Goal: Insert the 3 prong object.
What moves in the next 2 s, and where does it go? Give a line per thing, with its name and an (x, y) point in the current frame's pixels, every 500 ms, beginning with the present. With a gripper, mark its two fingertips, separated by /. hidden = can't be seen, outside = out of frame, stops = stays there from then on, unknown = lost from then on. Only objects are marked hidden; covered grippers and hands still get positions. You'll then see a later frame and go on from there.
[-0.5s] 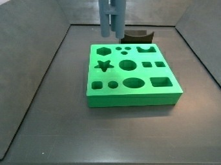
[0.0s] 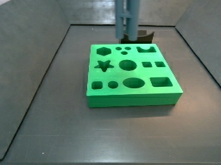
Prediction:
blue three-prong object: (127, 13) (143, 17) (139, 18) (122, 18) (125, 23)
robot gripper: outside outside outside (111, 1)/(135, 6) (114, 10)/(138, 15)

